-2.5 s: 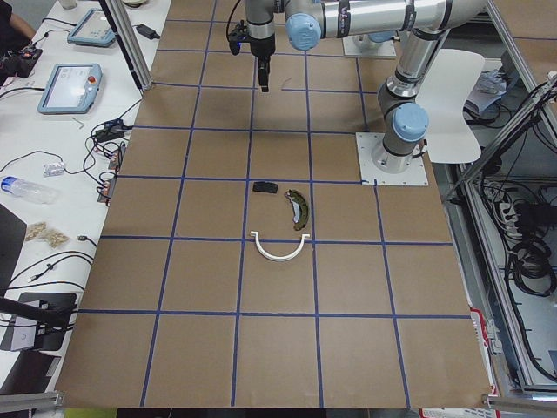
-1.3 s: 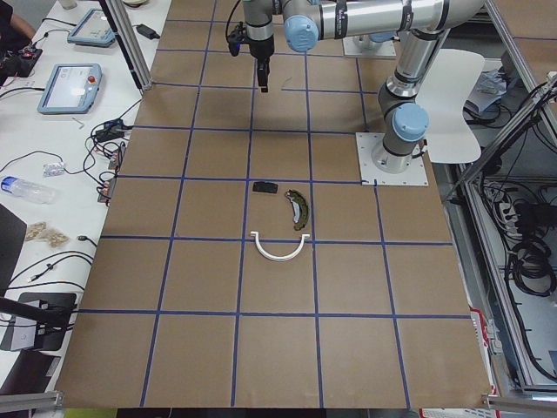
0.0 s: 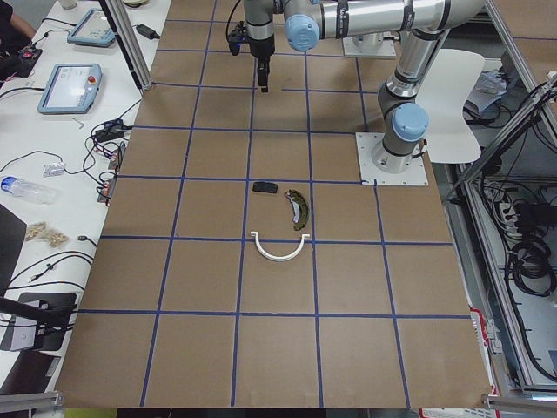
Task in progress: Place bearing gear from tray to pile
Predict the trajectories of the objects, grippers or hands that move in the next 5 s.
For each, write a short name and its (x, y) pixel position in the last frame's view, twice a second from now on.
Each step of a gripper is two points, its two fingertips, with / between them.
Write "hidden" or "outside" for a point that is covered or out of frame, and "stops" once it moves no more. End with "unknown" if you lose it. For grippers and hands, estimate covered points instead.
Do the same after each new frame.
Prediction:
robot's left gripper: (266, 92)/(267, 75) (266, 92)/(268, 74) (270, 83)/(270, 64) (274, 78)/(274, 59) (273, 82)/(274, 64) (273, 88)/(275, 71) (273, 89)/(275, 72) (272, 87)/(274, 70) (273, 88)/(274, 71) stops
robot's right gripper: outside outside outside outside outside outside outside outside outside outside (259, 13)/(258, 10)

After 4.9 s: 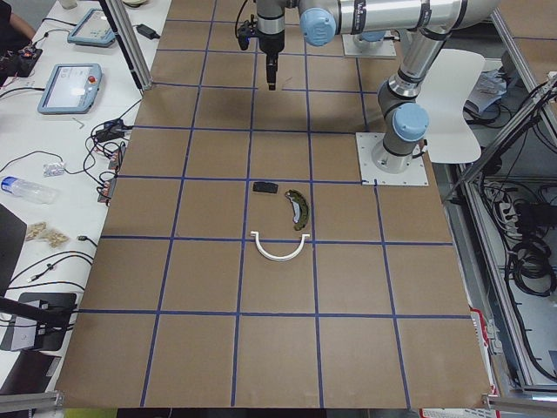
robot's left gripper: (272, 91)/(273, 74) (267, 94)/(268, 77) (266, 97)/(267, 80) (264, 104)/(265, 87) (259, 98)/(262, 81) (257, 89)/(262, 74) (258, 95)/(263, 81) (260, 99)/(264, 86) (260, 101)/(265, 89) (263, 101)/(266, 93) (264, 100)/(266, 95)
robot's right gripper: (258, 3)/(258, 0) (262, 43)/(262, 40) (266, 78)/(267, 75) (267, 87)/(268, 79) (258, 46)/(256, 34) outside outside outside outside outside outside

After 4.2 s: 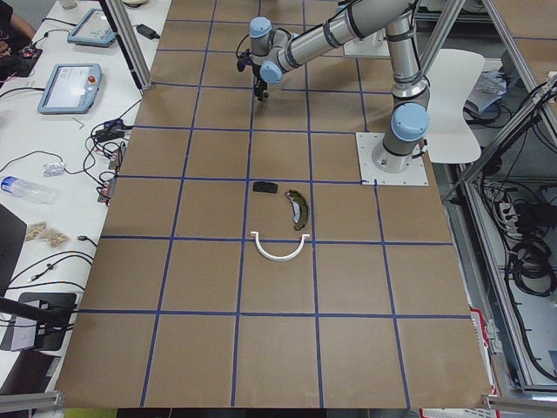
small black bearing gear: (265, 95) (265, 95) (265, 96) (257, 117) (250, 138) (242, 159) (251, 183) (260, 199) (268, 201) stops
small black bearing gear: hidden hidden hidden hidden hidden (274, 30) (278, 64) (279, 90) (277, 98) hidden hidden
robot's left gripper: (261, 101)/(265, 90) (263, 101)/(266, 94) (263, 99)/(265, 96) (254, 98)/(255, 95) (240, 122)/(241, 117) (245, 163)/(246, 157) (257, 192)/(258, 186) (264, 200)/(265, 194) (269, 201)/(269, 195) (262, 208)/(265, 187) (241, 171)/(245, 151)
robot's right gripper: outside outside outside outside outside (276, 32)/(276, 29) (282, 69)/(282, 66) (281, 93)/(281, 90) (276, 96)/(277, 87) (268, 62)/(267, 50) (266, 13)/(262, 1)

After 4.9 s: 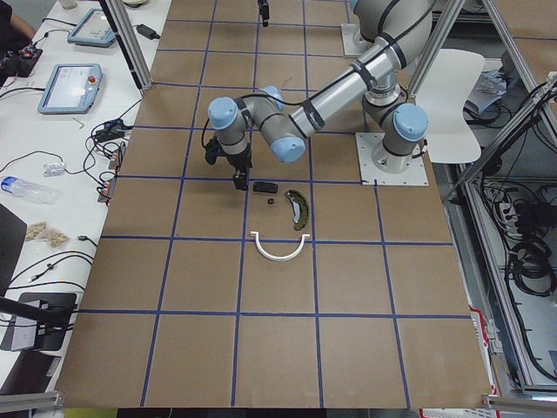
small black bearing gear: hidden hidden hidden (276, 100) (276, 100) (276, 100) (276, 100) (276, 100) (274, 106) (264, 136) (254, 165)
robot's left gripper: (245, 187)/(249, 166) (240, 131)/(244, 113) (251, 102)/(257, 86) (264, 101)/(268, 86) (272, 106)/(276, 90) (276, 106)/(280, 91) (277, 106)/(280, 96) (277, 105)/(279, 98) (274, 104)/(275, 100) (258, 121)/(259, 117) (251, 163)/(253, 158)
robot's right gripper: (266, 24)/(263, 13) outside outside outside outside stops

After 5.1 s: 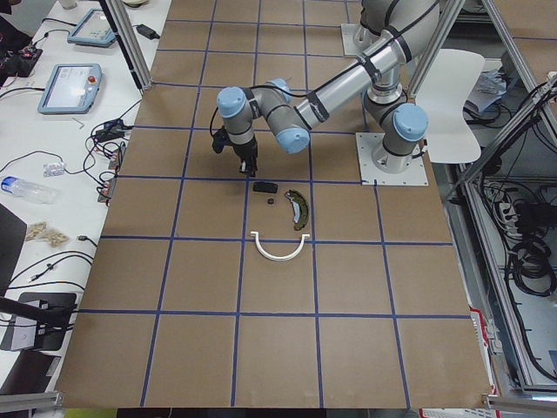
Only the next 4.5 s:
small black bearing gear: (251, 173) (258, 188) (265, 202) (269, 209) stops
robot's left gripper: (254, 176)/(255, 171) (266, 205)/(268, 199) (269, 209)/(271, 203) (271, 209)/(272, 204) (271, 210)/(273, 203) (265, 214)/(270, 194) (248, 186)/(251, 163) (244, 125)/(247, 104) (253, 86)/(258, 68) (263, 79)/(269, 61)

